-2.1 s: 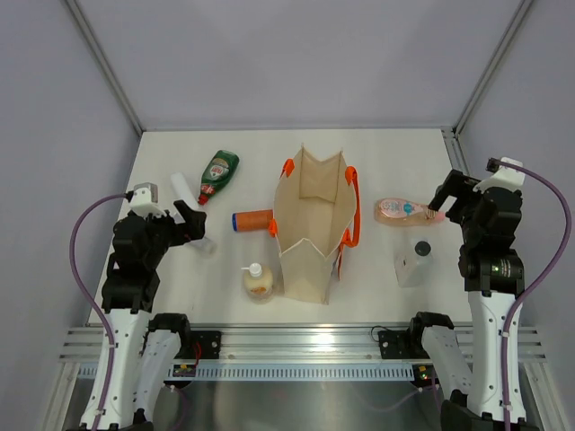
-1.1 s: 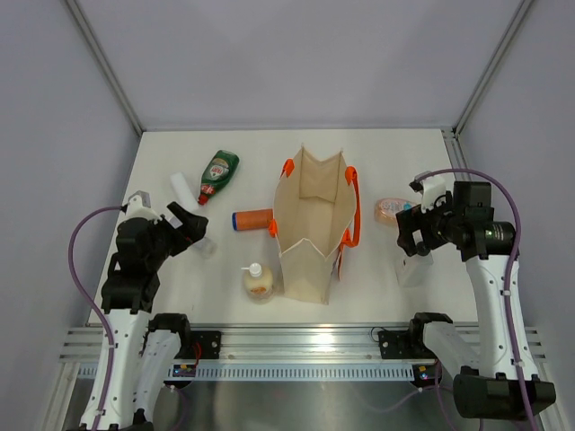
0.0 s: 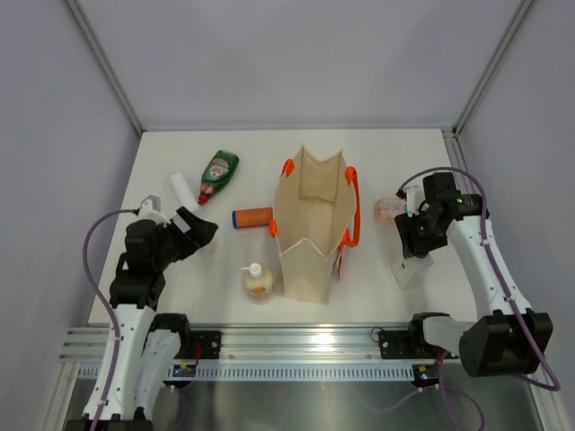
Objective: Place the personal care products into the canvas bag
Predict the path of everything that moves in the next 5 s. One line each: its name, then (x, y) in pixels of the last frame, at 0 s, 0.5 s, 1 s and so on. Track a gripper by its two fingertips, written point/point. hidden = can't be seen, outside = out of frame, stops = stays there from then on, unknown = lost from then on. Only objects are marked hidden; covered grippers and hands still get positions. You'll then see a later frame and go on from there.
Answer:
canvas bag with orange handles: (314, 223) (314, 223) (314, 223) (315, 221) (318, 214) (322, 207) stops
translucent square bottle with black cap: (412, 264) (410, 196) (362, 190) (331, 188) (328, 190) stops
orange and blue spray bottle: (258, 216) (258, 215) (258, 216) (258, 216) (258, 216) (258, 216) (258, 216) (249, 207) (235, 174) (287, 145) (328, 193)
robot's left gripper: (193, 239)/(215, 225) (193, 238)/(215, 225) (195, 235)/(218, 224) (202, 232)/(224, 222) (209, 213)/(236, 210) (225, 196)/(247, 217) (253, 199)/(264, 223) (252, 211)/(259, 224) (221, 174)/(238, 178) (298, 123)/(315, 130) (317, 197)/(332, 205)
robot's right gripper: (405, 256)/(422, 250) (414, 190)/(432, 181) (341, 149)/(354, 137) (323, 190)/(332, 177) (314, 189)/(330, 165) (341, 167)/(358, 138) (360, 231)/(370, 200) (363, 229)/(375, 199) (368, 222)/(385, 193) (379, 207)/(401, 186) (388, 204)/(413, 188)

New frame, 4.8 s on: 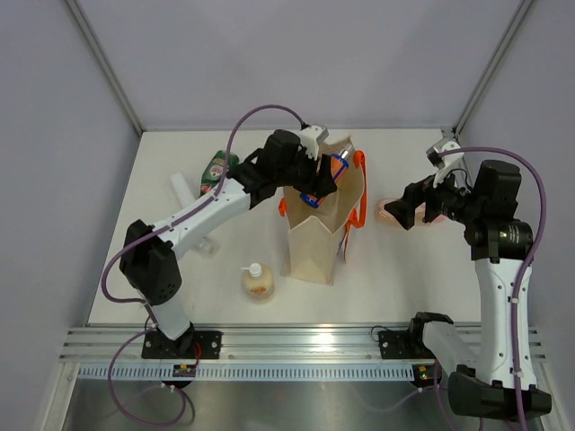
orange and blue spray bottle: (327, 179) (330, 221) stops
peach bottle with pink cap: (407, 213) (407, 213) (407, 213) (407, 213) (407, 213) (407, 212) (405, 207) (396, 215) stops
robot's left gripper: (320, 179)/(335, 186) (319, 184)/(342, 198) (299, 162)/(324, 181) (240, 201)/(268, 220) (238, 221)/(266, 236) (239, 224)/(266, 236) (237, 228)/(264, 234) (232, 229)/(259, 235) (231, 236)/(257, 242) stops
robot's right gripper: (386, 205)/(412, 186) (387, 204)/(411, 192) (403, 219)/(419, 196) (405, 222)/(414, 198) (411, 228)/(414, 204) (407, 228)/(412, 206) (401, 221)/(416, 206) (408, 199)/(409, 198) (385, 229)/(409, 217) (391, 234)/(414, 220) (390, 233)/(409, 221)

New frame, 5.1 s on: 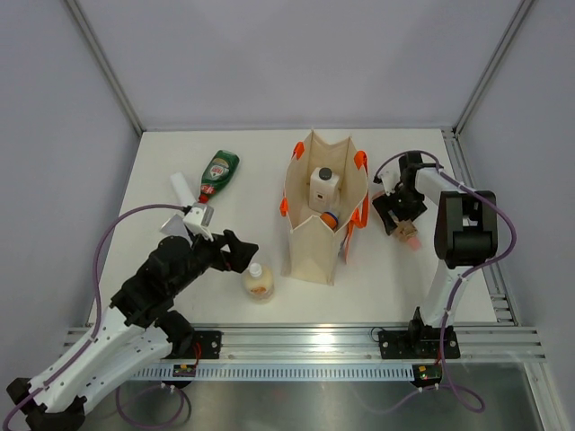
peach bottle with pink cap: (394, 218) (406, 210) (401, 194) (378, 161) (333, 189) (324, 202) (323, 209) stops
cream pump bottle: (258, 282) (258, 282) (258, 282) (258, 282) (258, 282) (258, 282) (258, 282) (258, 282) (258, 282) (259, 279) (268, 241)
robot's left gripper: (230, 238)/(257, 245) (230, 240)/(256, 246) (230, 236)/(254, 242) (232, 234)/(256, 240) (228, 238)/(252, 243) (226, 245)/(252, 250) (232, 259)/(258, 256) (245, 272)/(277, 279) (245, 273)/(275, 282) (250, 271)/(275, 277) (264, 212)/(290, 228)
robot's right gripper: (390, 233)/(409, 222) (390, 222)/(410, 218) (399, 210)/(416, 210) (370, 176)/(386, 161) (334, 208)/(346, 188) (319, 221)/(329, 193) (349, 184)/(368, 157) (351, 232)/(364, 205) (352, 237)/(363, 207) (354, 237)/(365, 207) (360, 227)/(376, 198)

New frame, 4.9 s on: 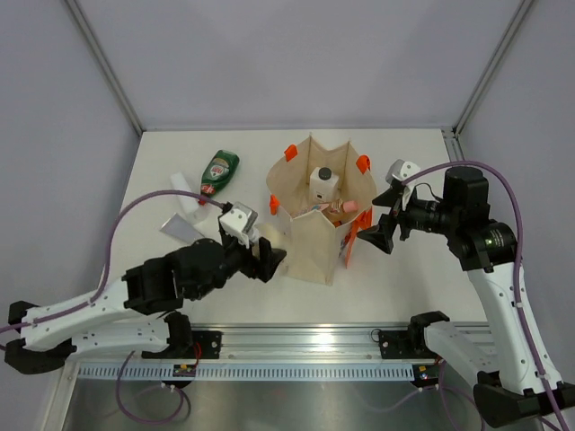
silver tube: (188, 234) (188, 234) (188, 234) (188, 234) (188, 234) (188, 234) (188, 233) (253, 173) (315, 160) (343, 191) (347, 214)
robot's left gripper: (259, 234)/(284, 249) (294, 147)/(320, 157) (308, 186)/(334, 200) (255, 163)/(286, 164) (188, 245)/(210, 222) (191, 251)/(209, 232) (196, 245)/(201, 241) (260, 195)/(266, 195) (324, 154)/(330, 155) (322, 166)/(347, 177) (212, 169)/(242, 163)
robot's right gripper: (358, 232)/(372, 202) (370, 214)/(392, 190) (371, 214)/(392, 193) (373, 209)/(397, 191) (376, 207)/(400, 192) (375, 211)/(400, 196) (371, 222)/(390, 203) (371, 229)/(385, 204) (371, 226)/(389, 202) stops

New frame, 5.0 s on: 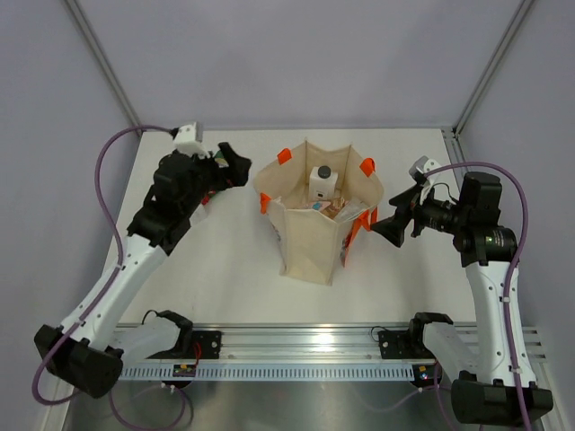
white rectangular bottle with grey cap: (188, 197) (188, 197) (188, 197) (191, 201) (212, 215) (250, 224) (262, 224) (270, 224) (285, 208) (331, 146) (330, 189)
robot's left gripper: (220, 163)/(250, 160) (180, 208)/(203, 190) (176, 203)/(196, 190) (179, 201)/(190, 194) (208, 208)/(219, 203) (249, 217)/(254, 224) (266, 221)/(268, 228) (272, 218)/(274, 224) (251, 196)/(264, 215) (217, 207)/(243, 219) (208, 222)/(237, 229)
robot's right gripper: (371, 225)/(389, 201) (371, 222)/(388, 200) (370, 220)/(387, 199) (371, 221)/(388, 199) (369, 225)/(378, 200) (317, 229)/(315, 205) (278, 206)/(279, 192) (266, 209)/(265, 202) (273, 207)/(272, 199) (333, 129)/(340, 120) (323, 181)/(331, 175)

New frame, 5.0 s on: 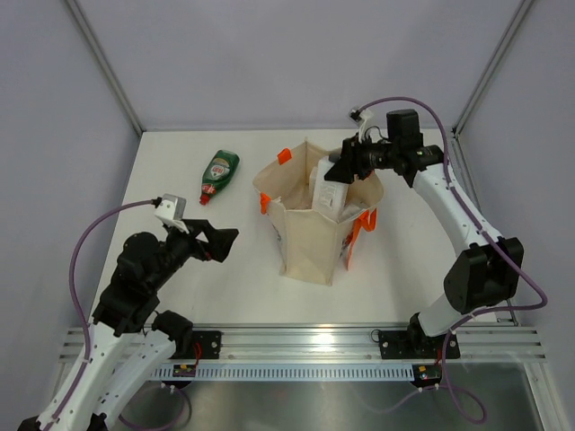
white rectangular bottle with grey cap: (331, 189) (322, 199) (322, 199) (313, 205) stops
green bottle with red cap: (218, 175) (218, 175) (218, 175) (218, 175) (218, 175) (218, 175) (218, 175) (218, 175) (220, 177) (222, 183) (226, 184)
robot's left gripper: (209, 221)/(237, 229) (210, 230)/(237, 235) (212, 233)/(238, 237) (209, 237)/(236, 238) (201, 234)/(231, 232) (191, 196)/(221, 192) (199, 168)/(226, 164) (205, 173)/(230, 169) (205, 176)/(230, 172) (204, 189)/(230, 183) (210, 200)/(235, 194)
robot's right gripper: (325, 177)/(333, 171) (313, 202)/(321, 195) (315, 206)/(323, 195) (322, 196)/(337, 176) (343, 185)/(361, 160) (363, 197)/(381, 175) (367, 199)/(383, 180) (371, 197)/(385, 180) stops

